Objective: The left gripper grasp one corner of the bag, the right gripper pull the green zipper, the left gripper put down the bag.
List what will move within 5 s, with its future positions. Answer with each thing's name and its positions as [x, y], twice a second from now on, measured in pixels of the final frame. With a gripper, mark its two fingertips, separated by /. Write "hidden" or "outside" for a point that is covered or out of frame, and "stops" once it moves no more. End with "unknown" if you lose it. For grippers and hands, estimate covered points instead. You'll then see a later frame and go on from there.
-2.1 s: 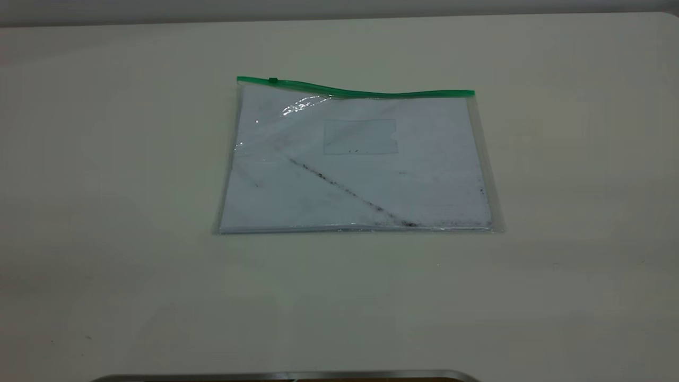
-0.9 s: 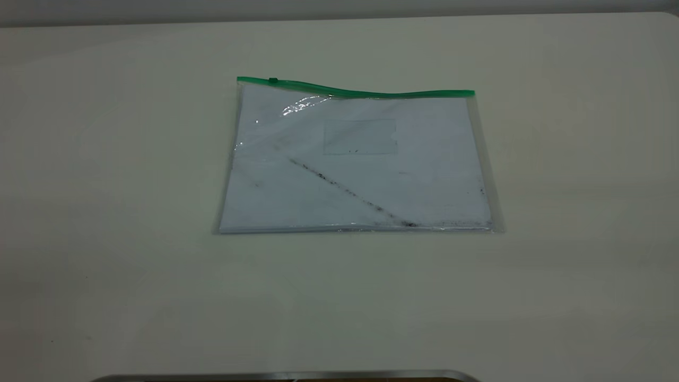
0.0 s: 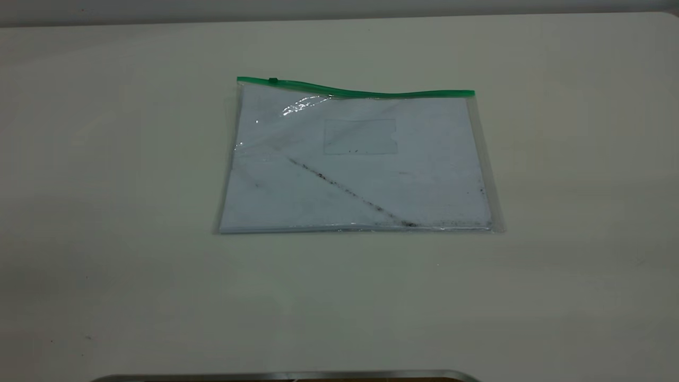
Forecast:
clear document bag with green zipper: [356, 160] [356, 160] [356, 160] [356, 160] [356, 160] [356, 160] [351, 160] [327, 161] [303, 162] [320, 167] [329, 169]
robot's left gripper: outside outside outside [70, 29]/[110, 19] [171, 73]/[197, 62] [231, 97]/[254, 88] [259, 110]/[277, 105] [285, 93]/[286, 94] [260, 64]/[260, 66] [293, 63]/[292, 66] [304, 65]/[303, 68]
robot's right gripper: outside outside outside outside outside outside outside outside [354, 8]/[382, 2] [331, 54]/[352, 46] [319, 37]/[340, 32]

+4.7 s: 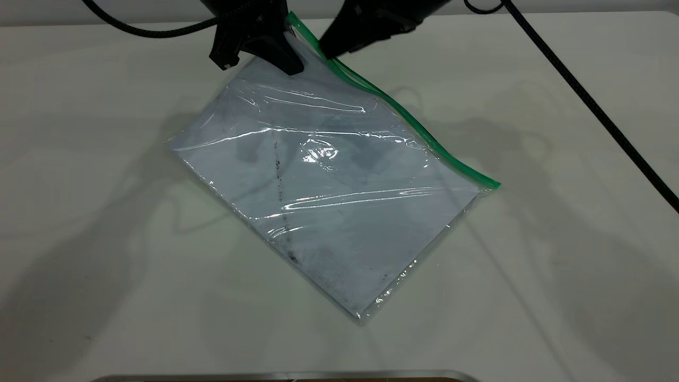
clear document bag with green zipper: [328, 169] [329, 169] [331, 170] [334, 169] [333, 165] [320, 156] [308, 147] [285, 125] [274, 105] [263, 85] [269, 93]
robot's left gripper: [304, 65]/[302, 68] [304, 65]/[303, 68] [308, 62]/[307, 65] [310, 61]/[309, 64] [316, 56]/[316, 60] [316, 57]/[315, 60] [303, 34]/[303, 37] [298, 9]/[298, 12] outside outside outside
robot's right gripper: [324, 49]/[344, 43] [320, 38]/[341, 33] [323, 37]/[345, 32] [322, 42]/[342, 37] [323, 43]/[332, 41] [329, 46]/[331, 45] [338, 41]/[339, 40] [338, 45]/[340, 44] [342, 53]/[344, 53] [370, 82]/[372, 81] [401, 131]/[403, 130]

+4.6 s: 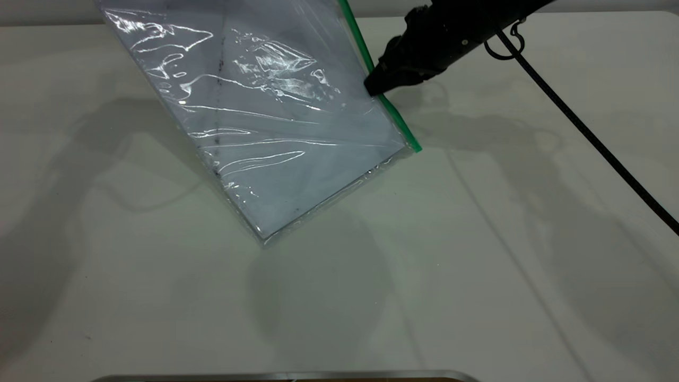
clear document bag with green zipper: [261, 81] [271, 96] [281, 112] [297, 135] [337, 187] stops
robot's left gripper: outside outside outside [294, 30]/[297, 29] outside outside outside outside outside outside outside
robot's right gripper: [372, 92]/[374, 91] [409, 135]/[410, 134] [412, 104]/[422, 99] outside outside outside outside outside outside outside outside

